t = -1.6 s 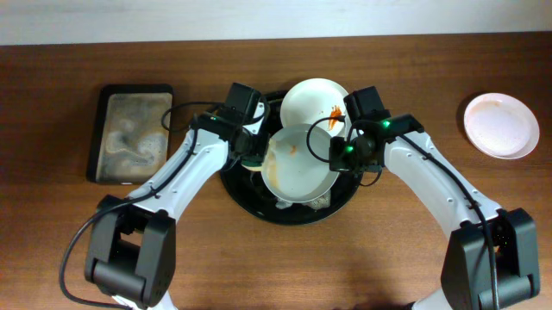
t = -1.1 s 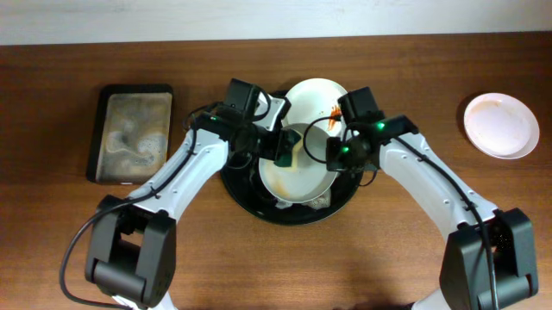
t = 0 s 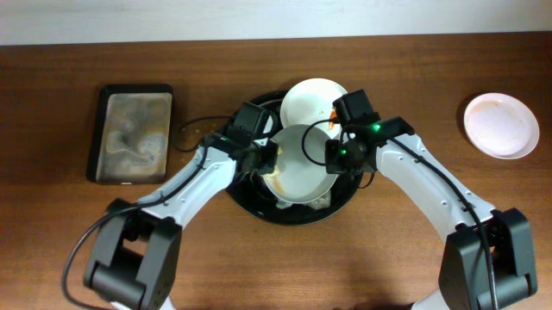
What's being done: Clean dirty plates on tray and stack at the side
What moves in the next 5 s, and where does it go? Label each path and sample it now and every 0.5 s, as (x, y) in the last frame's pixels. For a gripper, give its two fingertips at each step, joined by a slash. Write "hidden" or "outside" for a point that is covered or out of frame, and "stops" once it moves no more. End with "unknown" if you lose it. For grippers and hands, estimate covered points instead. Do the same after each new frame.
green and yellow sponge: (271, 162) (256, 154) (248, 151) (248, 153) (248, 152) (257, 148) (253, 149) (242, 153) stops
pale grey plate: (300, 164) (311, 159) (319, 151) (321, 145) (321, 145) (321, 145) (321, 145) (321, 145) (320, 145) stops
robot's left gripper: (264, 156)/(264, 156) (245, 146)/(245, 146) (246, 152)/(246, 152) (246, 151)/(246, 151) (246, 151)/(246, 151) (251, 150)/(251, 150) (271, 147)/(271, 147) (240, 152)/(240, 152) stops
robot's right gripper: (339, 164)/(339, 164) (360, 141)/(360, 141) (354, 136)/(354, 136) (366, 125)/(366, 125) (361, 127)/(361, 126) (361, 127)/(361, 127) (355, 131)/(355, 131) (354, 131)/(354, 130) (353, 130)/(354, 130) (355, 132)/(355, 132) (351, 133)/(351, 133)

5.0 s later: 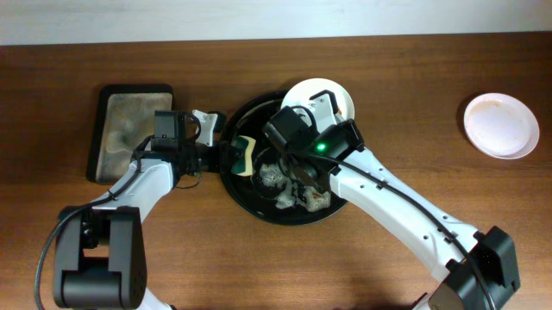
pale grey plate: (317, 148) (329, 137) (342, 126) (437, 89) (511, 109) (508, 114) (503, 126) stops
robot's right gripper: (351, 133)/(351, 133) (355, 140)/(355, 140) (381, 130)/(382, 130) (478, 116)/(478, 116) (531, 142)/(531, 142) (530, 143)/(531, 145) (512, 123)/(521, 141) (376, 124)/(388, 129) (320, 139)/(338, 146) (321, 145)/(333, 153) (334, 149)/(340, 153)

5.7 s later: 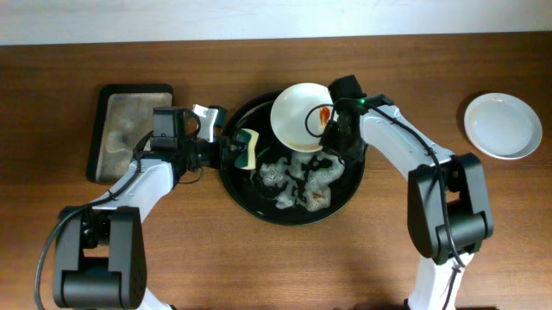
cream white plate: (307, 117) (308, 119) (310, 131) (313, 134) (307, 139) (301, 143) (302, 147) (303, 150) (298, 155) (305, 155) (305, 155)
robot's right gripper: (329, 151)/(339, 156) (317, 142)/(326, 148) (323, 153)/(330, 155) (322, 150)/(334, 155) (319, 163)/(329, 171) (328, 167)/(328, 167) (338, 138)/(353, 140) (311, 174)/(323, 181) (320, 184)/(322, 185) (341, 150)/(353, 151) (328, 172)/(342, 177)

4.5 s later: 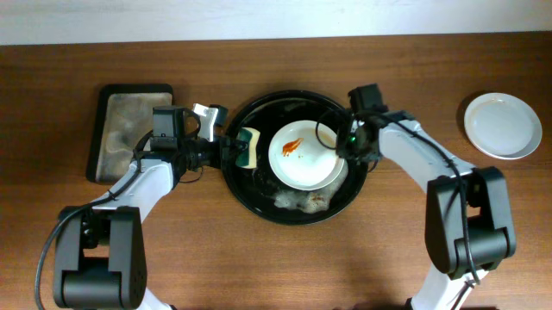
green and yellow sponge: (248, 148) (248, 148) (218, 136) (188, 124) (139, 128) (140, 144) (139, 143) (141, 147) (132, 135) (162, 122) (225, 117)
robot's left gripper: (246, 147)/(246, 147) (246, 147)/(246, 147) (247, 147)/(247, 147) (197, 126)/(197, 126) (132, 127)/(132, 127) (141, 141)/(141, 141) (140, 139)/(140, 139) (143, 141)/(143, 141) (125, 116)/(125, 116) (132, 116)/(132, 116) (211, 108)/(211, 108)
robot's right gripper: (341, 150)/(353, 151) (328, 172)/(342, 177) (335, 173)/(350, 175) (325, 145)/(355, 145) (319, 150)/(348, 150) (319, 152)/(348, 153) stops

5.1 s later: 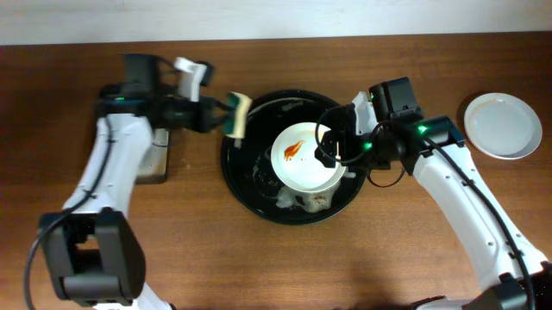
green and yellow sponge: (237, 115) (277, 139) (295, 150) (300, 152) (305, 159) (295, 155) (285, 151) (274, 146) (272, 140) (269, 134) (266, 129)
cream white plate: (308, 157) (308, 157) (308, 157) (308, 157) (310, 157) (309, 157) (308, 157) (308, 157) (314, 158) (321, 159) (327, 158)
robot's left gripper: (236, 114)/(236, 114) (287, 140)/(287, 140) (293, 149)/(293, 149) (307, 154)/(307, 154) (306, 158)/(306, 158) (295, 156)/(295, 156) (278, 151)/(278, 151) (272, 139)/(272, 139) (267, 131)/(267, 131) (255, 122)/(255, 122) (268, 127)/(268, 127)
robot's right gripper: (318, 155)/(354, 157) (343, 166)/(352, 169) (340, 170)/(345, 171) (342, 168)/(344, 169) (342, 168)/(343, 168) (343, 168)/(343, 168) (342, 168)/(342, 168) (342, 169)/(342, 169) (342, 169)/(342, 169) (356, 150)/(356, 150) (362, 145)/(362, 145)

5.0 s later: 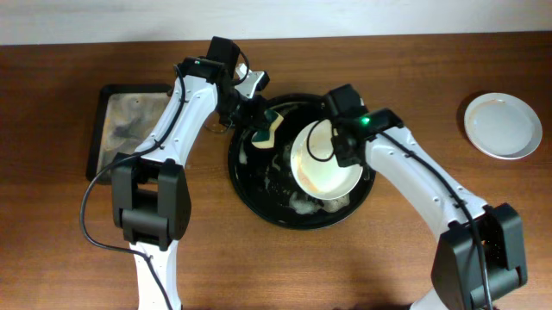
cream white plate: (327, 159) (336, 146) (344, 133) (352, 128) (343, 134) (341, 133) (342, 132) (336, 147) (375, 121) (456, 101) (504, 108)
robot's right gripper: (362, 147)/(362, 147) (371, 124)/(371, 124) (369, 120)/(369, 120) (376, 117)/(376, 117) (365, 125)/(365, 125) (370, 126)/(370, 126) (369, 123)/(369, 123) (367, 122)/(367, 121) (392, 136)/(392, 136) (520, 123)/(520, 123) (539, 131)/(539, 131)

